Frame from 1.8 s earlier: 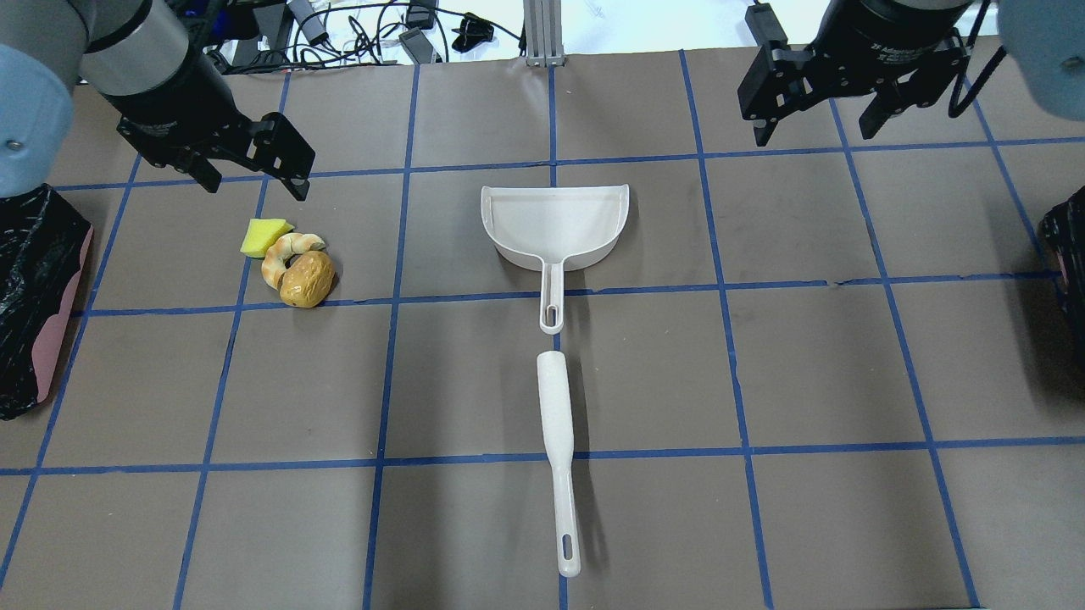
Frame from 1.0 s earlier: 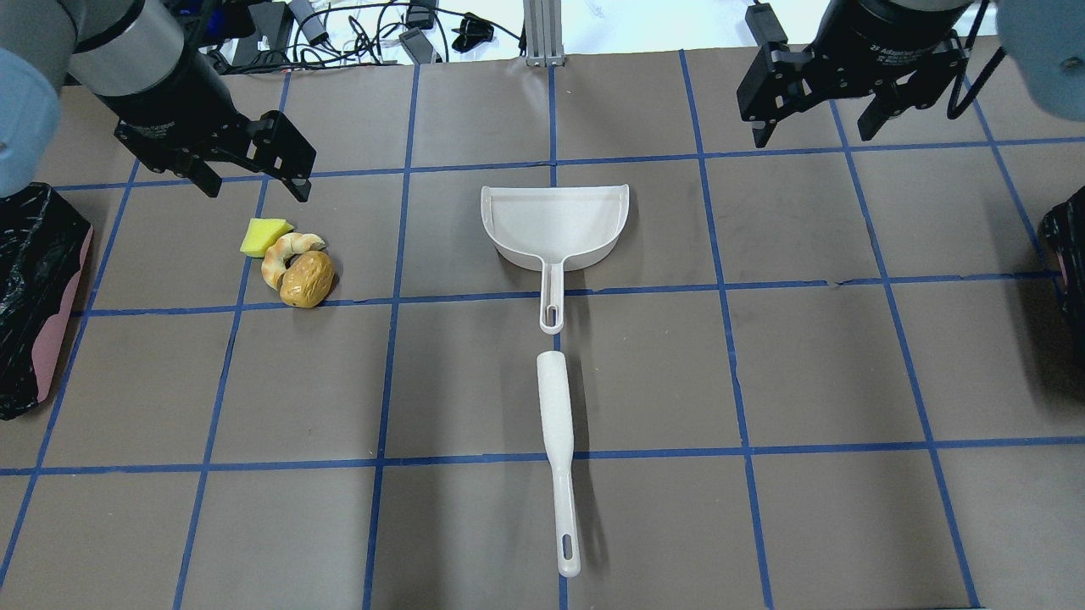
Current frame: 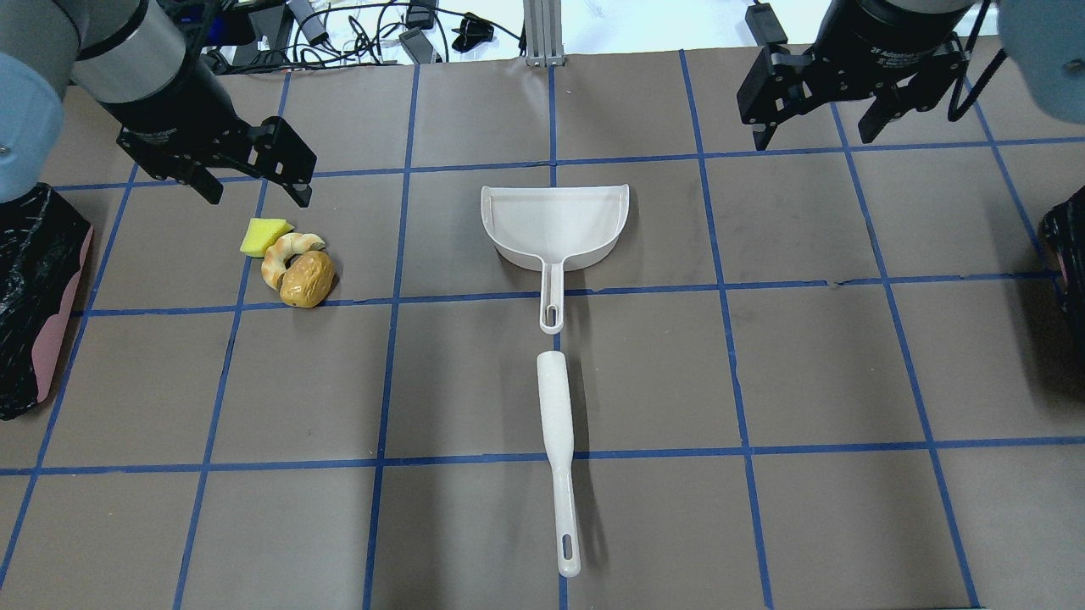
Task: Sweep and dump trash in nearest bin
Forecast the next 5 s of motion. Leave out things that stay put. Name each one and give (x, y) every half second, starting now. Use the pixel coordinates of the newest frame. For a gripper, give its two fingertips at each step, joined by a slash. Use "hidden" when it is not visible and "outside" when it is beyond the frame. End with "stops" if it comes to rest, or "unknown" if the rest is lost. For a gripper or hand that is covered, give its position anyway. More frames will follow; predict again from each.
robot's left gripper: (224, 198)/(306, 200) (222, 196)/(304, 199) (215, 179)/(294, 181) (269, 134)/(343, 134) (379, 123)/(449, 123) (475, 164)/(541, 167) (520, 233)/(582, 244) (518, 269)/(577, 283) (523, 285)/(582, 297) (529, 302)/(575, 312) (539, 305)/(568, 311)
robot's right gripper: (761, 141)/(859, 135) (761, 149)/(858, 143) (744, 186)/(838, 181) (678, 270)/(767, 261) (624, 363)/(709, 352) (592, 444)/(666, 430) (558, 475)/(626, 461) (537, 478)/(600, 465) (545, 489)/(602, 477) (540, 497)/(596, 486) (545, 512)/(587, 503)

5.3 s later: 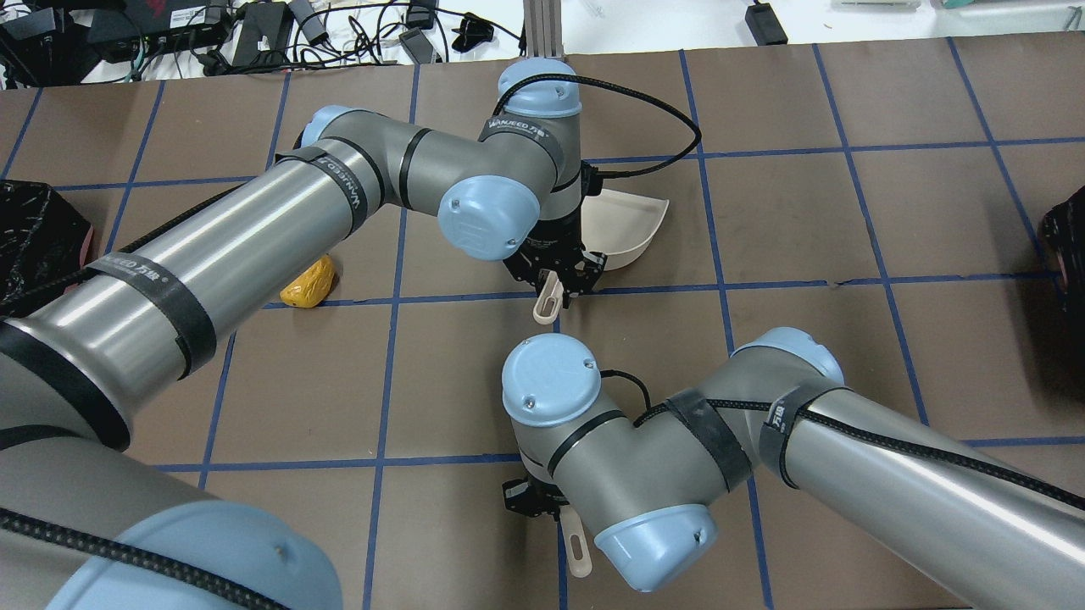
white dustpan: (585, 234) (555, 171) (431, 98) (288, 91) (174, 135) (132, 187) (134, 222) (149, 247) (168, 244) (181, 244) (183, 244)
white hand brush: (556, 463) (556, 461) (554, 443) (551, 397) (538, 325) (511, 276) (455, 268) (392, 273) (373, 272) (351, 274) (332, 288)
robot's left gripper: (543, 300)/(564, 305) (510, 239)/(532, 243) (368, 160)/(387, 166) (191, 152)/(208, 163) (50, 176)/(57, 192) outside (17, 208)/(7, 226) (40, 212)/(29, 229) (66, 211)/(57, 227) (84, 213)/(75, 229) (86, 214)/(77, 230)
robot's right gripper: (559, 512)/(578, 508) (558, 510)/(578, 506) (557, 495)/(577, 491) (551, 447)/(571, 443) (535, 378)/(556, 376) (506, 328)/(526, 327) (443, 320)/(463, 321) (371, 327)/(390, 329) (333, 316)/(351, 320) (315, 323)/(332, 327) (304, 336)/(321, 340)

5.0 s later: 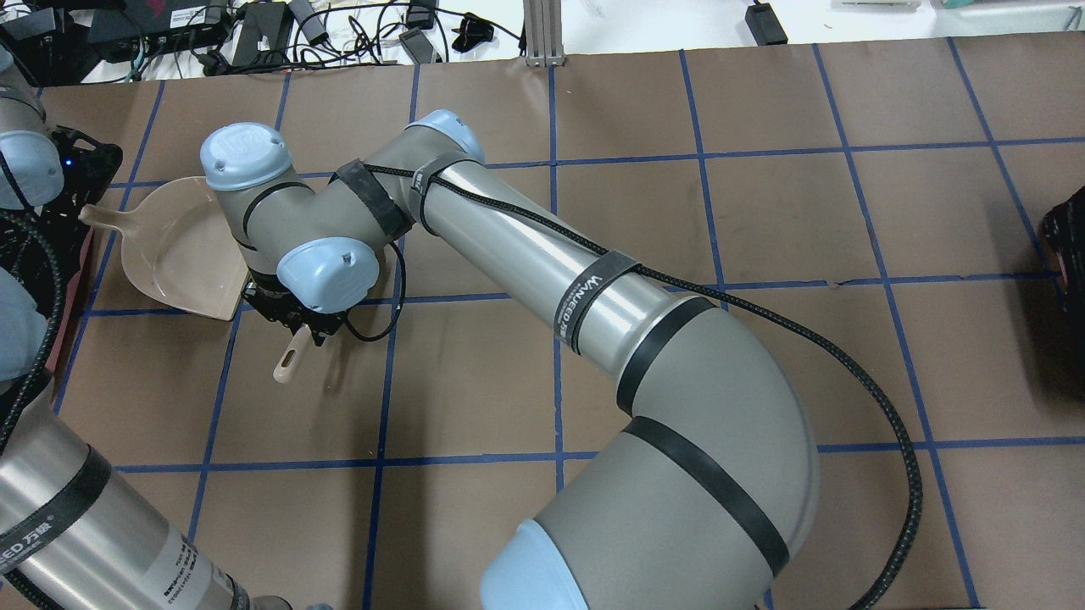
white dustpan: (183, 244) (183, 244) (183, 244) (183, 244) (183, 244) (183, 244) (183, 244) (183, 244) (188, 239) (190, 233) (191, 220)
white hand brush: (332, 288) (307, 286) (287, 284) (261, 282) (233, 282) (203, 277) (183, 270) (238, 225) (355, 225) (468, 265) (525, 311)
yellow sponge piece: hidden hidden hidden hidden hidden (242, 198) (242, 198) hidden (242, 197) (240, 192) (231, 178)
golden-brown bread roll: hidden hidden hidden hidden hidden hidden hidden (187, 261) (199, 259) (206, 255) (228, 244)
robot's left gripper: (86, 214)/(77, 230) (87, 216)/(79, 230) (85, 221)/(82, 226) (86, 221)/(83, 226) (87, 221)/(84, 226) (86, 220)/(83, 225) (87, 220)/(84, 225) (91, 221)/(88, 226) (122, 226)/(121, 231) stops
robot's right gripper: (305, 336)/(322, 340) (278, 333)/(295, 338) (255, 329)/(272, 334) (226, 328)/(244, 333) (195, 324)/(214, 331) (166, 322)/(185, 329) (145, 313)/(166, 320) (201, 269)/(222, 277) (325, 264)/(344, 270) (456, 325)/(475, 327) (522, 366)/(542, 366)

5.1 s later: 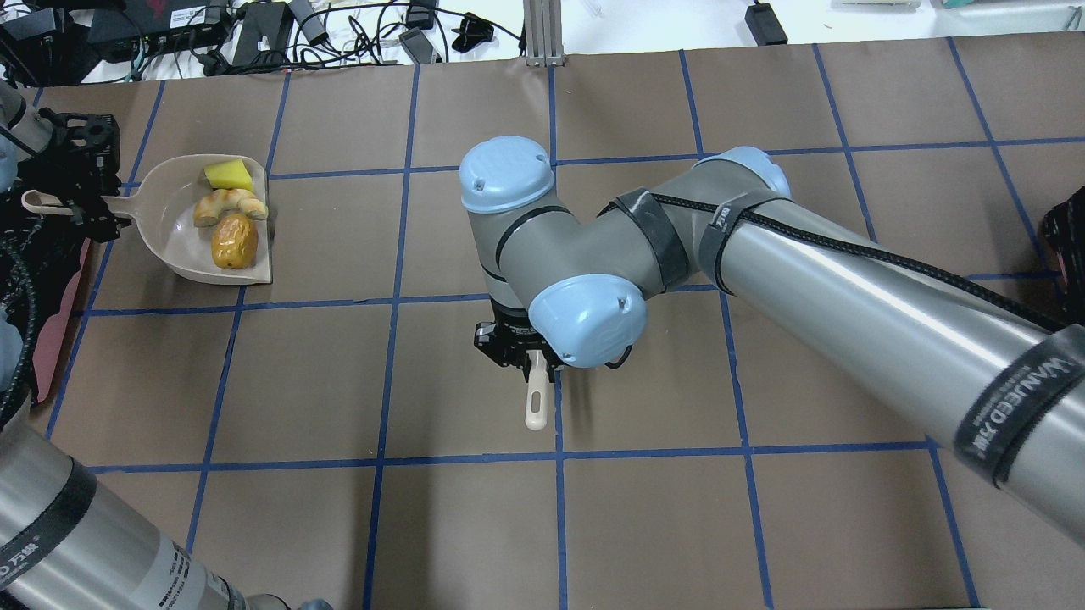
white dustpan: (192, 217) (190, 199) (162, 162) (82, 164) (3, 176) hidden hidden hidden hidden hidden (16, 160)
white hand brush: (537, 322) (550, 366) (548, 398) (551, 407) (555, 412) stops
yellow sponge piece: (229, 175) (221, 155) (181, 115) hidden hidden hidden hidden hidden (6, 258) (2, 266) (2, 266)
pale croissant: (229, 205) (227, 185) (195, 146) hidden hidden hidden hidden hidden hidden hidden hidden
golden-brown bread roll: (234, 241) (237, 219) (214, 180) (110, 170) (2, 171) hidden hidden hidden hidden hidden hidden
robot's left gripper: (125, 223)/(125, 228) (127, 210)/(127, 215) (106, 187)/(108, 192) (3, 175)/(7, 180) outside outside outside outside outside outside outside
robot's right gripper: (532, 377)/(551, 377) (546, 417)/(566, 417) (545, 448)/(564, 446) (555, 461)/(574, 459) (556, 460)/(576, 457) (537, 455)/(594, 448) (526, 444)/(594, 437) (505, 392)/(574, 386) (536, 252)/(610, 248) (630, 166)/(708, 166) (711, 115)/(802, 120)

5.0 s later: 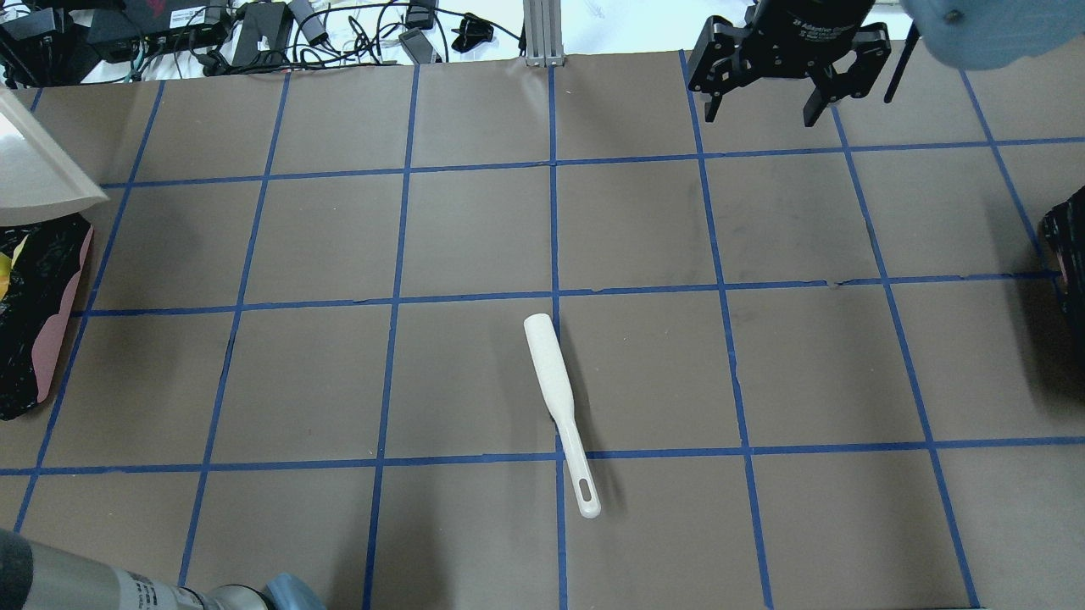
white dustpan: (14, 161) (117, 129) (272, 110) (392, 132) (472, 159) (528, 180) (552, 193) (566, 205) (571, 213) (571, 223) (568, 229)
robot's left gripper: outside (37, 159)/(42, 164) (223, 148)/(229, 151) (353, 172)/(359, 174) (448, 193)/(455, 195) (497, 217)/(503, 218) (523, 230)/(530, 230) (540, 243)/(546, 244) (547, 255)/(554, 255) (551, 263)/(568, 263) (524, 252)/(586, 252)
robot's right gripper: (711, 116)/(802, 121) (720, 120)/(815, 123) (736, 130)/(832, 130) (747, 131)/(845, 127) (729, 132)/(824, 134) stops

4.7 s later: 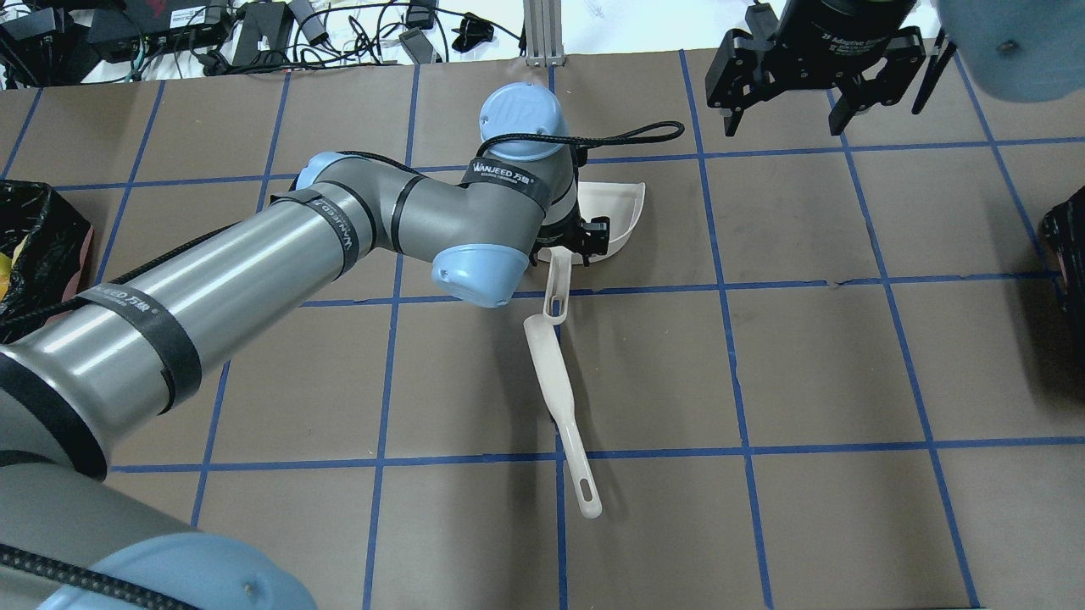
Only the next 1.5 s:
robot's left gripper: (541, 262)/(579, 262) (505, 238)/(568, 237) (394, 173)/(459, 171) (264, 142)/(337, 139)

